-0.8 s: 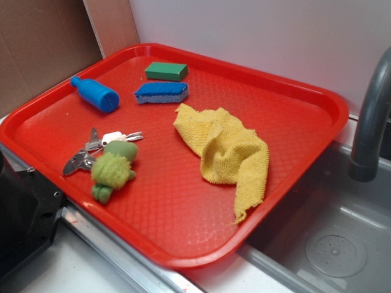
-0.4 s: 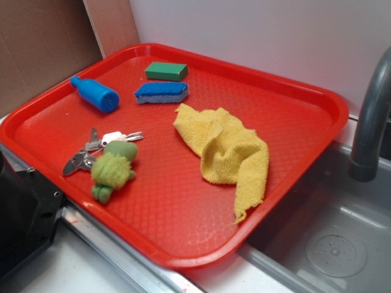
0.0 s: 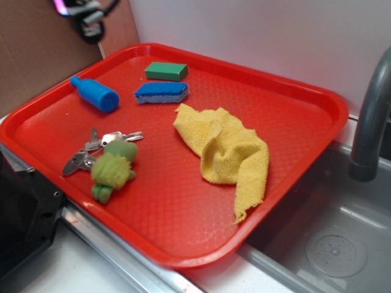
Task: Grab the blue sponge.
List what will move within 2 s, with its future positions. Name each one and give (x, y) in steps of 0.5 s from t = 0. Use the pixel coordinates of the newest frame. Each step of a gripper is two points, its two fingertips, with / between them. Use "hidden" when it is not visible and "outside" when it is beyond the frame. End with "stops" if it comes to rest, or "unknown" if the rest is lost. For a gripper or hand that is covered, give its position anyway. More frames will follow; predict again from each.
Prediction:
blue sponge: (161, 93) (162, 92) (162, 90) (158, 93) (154, 96)
robot's right gripper: (75, 23)/(95, 42) (171, 69)/(173, 89) (179, 81)/(178, 103) (169, 91)/(167, 113) (159, 100)/(160, 117)

